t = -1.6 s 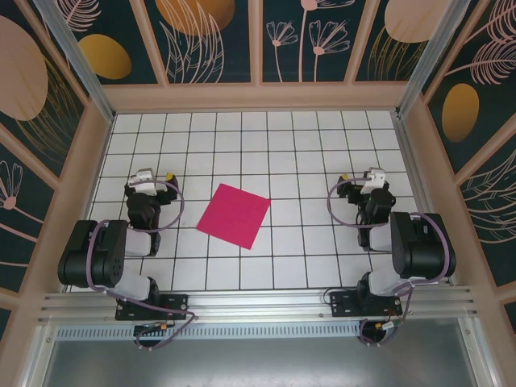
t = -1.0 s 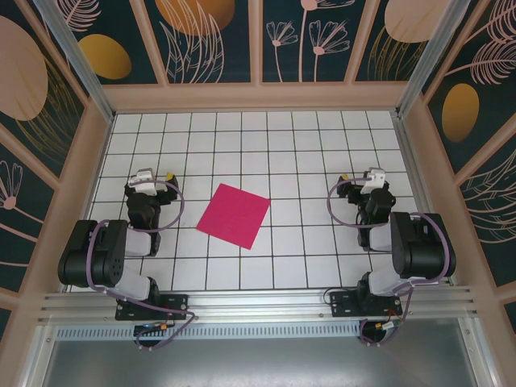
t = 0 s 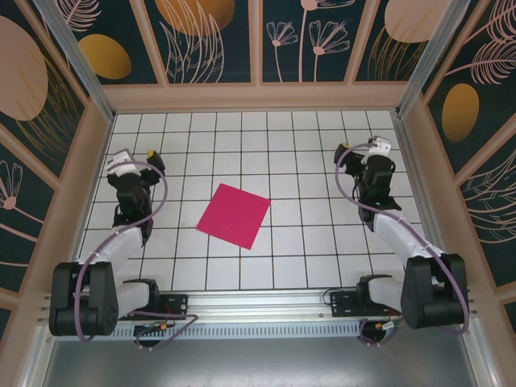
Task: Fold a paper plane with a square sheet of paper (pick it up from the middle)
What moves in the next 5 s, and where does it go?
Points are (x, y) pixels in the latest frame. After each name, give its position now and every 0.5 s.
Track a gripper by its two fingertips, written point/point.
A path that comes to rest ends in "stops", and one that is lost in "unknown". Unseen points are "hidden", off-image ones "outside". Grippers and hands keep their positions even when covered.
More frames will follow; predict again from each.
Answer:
red sheet of paper: (234, 215) (234, 215) (234, 215) (259, 200) (289, 189) (289, 188) (289, 187) (289, 185) (289, 187) (288, 189) (275, 191)
robot's left gripper: (122, 165)/(149, 153) (140, 167)/(163, 152) (146, 171)/(168, 157) (148, 173)/(170, 158) (151, 173)/(173, 159) (153, 173)/(174, 159) (153, 173)/(174, 159) (153, 174)/(174, 160) (154, 174)/(175, 160) (156, 175)/(176, 161) (180, 187)/(192, 176)
robot's right gripper: (345, 145)/(373, 153) (268, 176)/(294, 175) (234, 197)/(257, 187) (273, 181)/(298, 177) (286, 174)/(312, 173) (277, 192)/(301, 186) (278, 193)/(300, 186) (279, 191)/(300, 186) (279, 195)/(304, 190) (282, 195)/(300, 192) (261, 195)/(266, 196)

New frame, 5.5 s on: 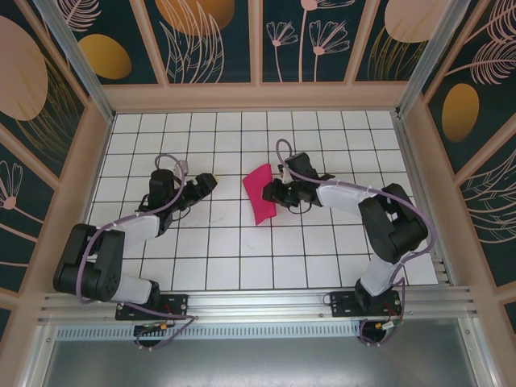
red sheet of paper: (261, 193) (268, 193) (274, 193) (276, 194) stops
robot's left gripper: (206, 188)/(217, 180) (218, 192)/(229, 184) (239, 194)/(248, 188) (252, 193)/(261, 187) (260, 198)/(266, 194) (266, 190)/(266, 190) (268, 189)/(268, 189) (271, 186)/(272, 186) (275, 184)/(275, 184) (272, 187)/(272, 187) (268, 190)/(268, 190)
robot's right gripper: (264, 196)/(270, 199) (274, 195)/(290, 198) (279, 195)/(293, 199) (278, 197)/(292, 202) (279, 197)/(291, 202) (280, 193)/(292, 199) (286, 188)/(297, 194) (295, 194)/(301, 198) (291, 197)/(297, 200) (294, 191)/(305, 197) (283, 190)/(294, 194)

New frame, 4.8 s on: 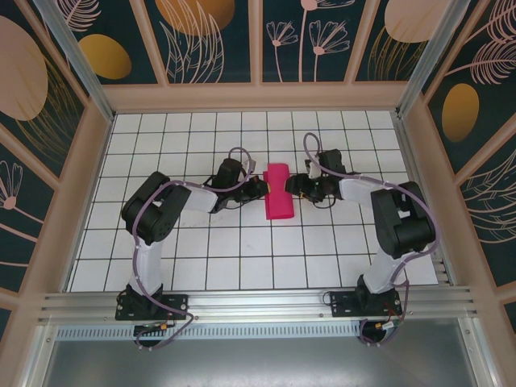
robot's left gripper: (269, 190)/(269, 190) (266, 192)/(267, 191) (259, 185)/(265, 182) (253, 182)/(261, 179) (249, 184)/(257, 181) (243, 183)/(251, 180) (252, 182)/(259, 179) (265, 183)/(268, 182) (272, 189)/(274, 188) stops

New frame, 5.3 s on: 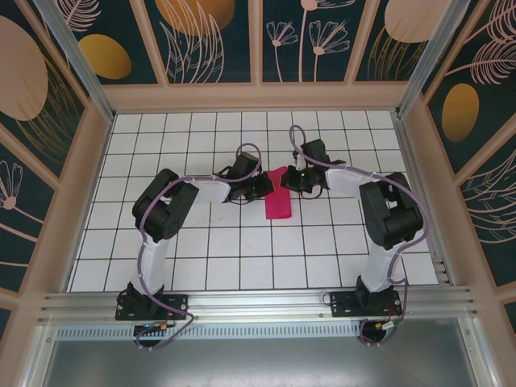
robot's right gripper: (282, 184)/(282, 184) (282, 193)/(282, 193) (295, 191)/(295, 191) (281, 186)/(281, 186) (294, 179)/(294, 179) (282, 176)/(282, 176) (285, 173)/(285, 173) (288, 167)/(288, 167) (285, 171)/(285, 171) (296, 166)/(296, 166) (282, 190)/(282, 191)

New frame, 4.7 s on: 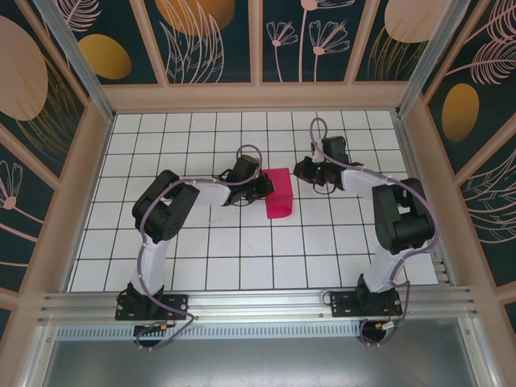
red sheet of paper: (278, 193) (278, 193) (279, 193) (279, 193) (279, 193) (279, 194) (276, 195) (272, 195) (265, 197) (248, 194) (252, 193)
robot's left gripper: (270, 190)/(270, 190) (270, 190)/(270, 189) (270, 190)/(270, 189) (270, 190)/(270, 189) (270, 190)/(270, 189) (270, 190)/(270, 189) (269, 189)/(269, 189) (253, 172)/(258, 171) (224, 194)/(235, 189) (217, 196)/(225, 191) (248, 196)/(248, 196)
robot's right gripper: (294, 172)/(295, 172) (282, 193)/(282, 193) (284, 204)/(284, 204) (290, 213)/(291, 213) (288, 197)/(288, 197) (288, 205)/(288, 205) (292, 216)/(292, 216) (282, 206)/(283, 206) (268, 212)/(268, 212) (253, 200)/(253, 200) (261, 194)/(261, 194)

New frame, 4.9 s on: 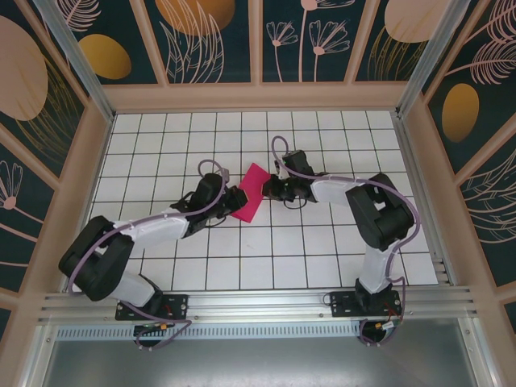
red sheet of paper: (252, 193) (252, 194) (252, 194) (252, 194) (252, 194) (252, 194) (252, 193) (252, 189) (255, 185) (265, 167) (256, 183)
robot's left gripper: (244, 197)/(245, 196) (253, 199)/(253, 199) (254, 206)/(254, 206) (255, 206)/(256, 205) (255, 207)/(256, 207) (254, 208)/(255, 208) (254, 208)/(254, 207) (253, 207)/(254, 207) (253, 207)/(254, 207) (253, 207)/(254, 207) (255, 198)/(255, 198)
robot's right gripper: (263, 192)/(263, 192) (259, 197)/(259, 197) (259, 198)/(259, 198) (259, 197)/(259, 197) (259, 197)/(259, 197) (259, 196)/(259, 196) (263, 189)/(263, 189) (266, 181)/(267, 181) (273, 172)/(273, 172) (286, 157)/(286, 157) (284, 166)/(284, 166)

